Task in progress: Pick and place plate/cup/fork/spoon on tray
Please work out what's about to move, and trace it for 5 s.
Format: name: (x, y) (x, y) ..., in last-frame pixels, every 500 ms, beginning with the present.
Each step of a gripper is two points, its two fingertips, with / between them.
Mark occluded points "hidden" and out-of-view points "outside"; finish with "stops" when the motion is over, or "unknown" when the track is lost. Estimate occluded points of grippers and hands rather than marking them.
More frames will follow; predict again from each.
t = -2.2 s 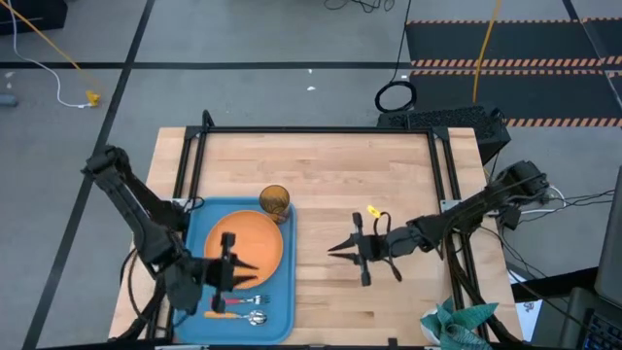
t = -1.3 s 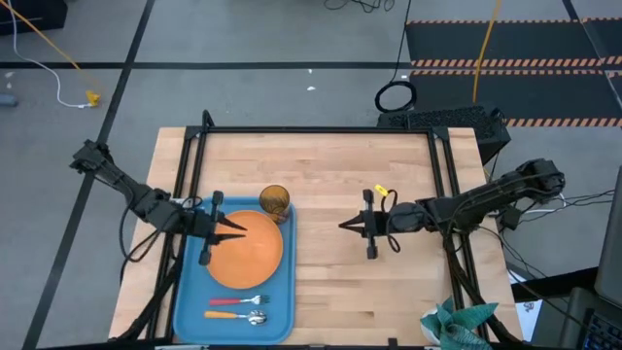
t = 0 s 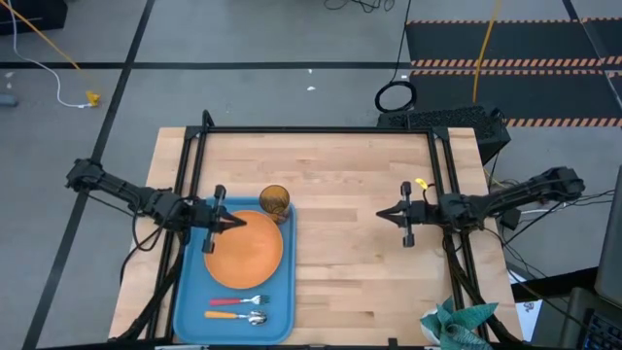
robot's left gripper: (247, 224)/(246, 224) (247, 228)/(247, 228) (248, 229)/(248, 230) (249, 225)/(248, 225) (249, 220)/(249, 220) (249, 219)/(249, 220) (251, 217)/(251, 218) (252, 209)/(252, 210) (246, 210)/(246, 210) stops
robot's right gripper: (376, 213)/(376, 213) (380, 212)/(380, 212) (383, 215)/(383, 215) (390, 212)/(390, 212) (390, 203)/(390, 203) stops

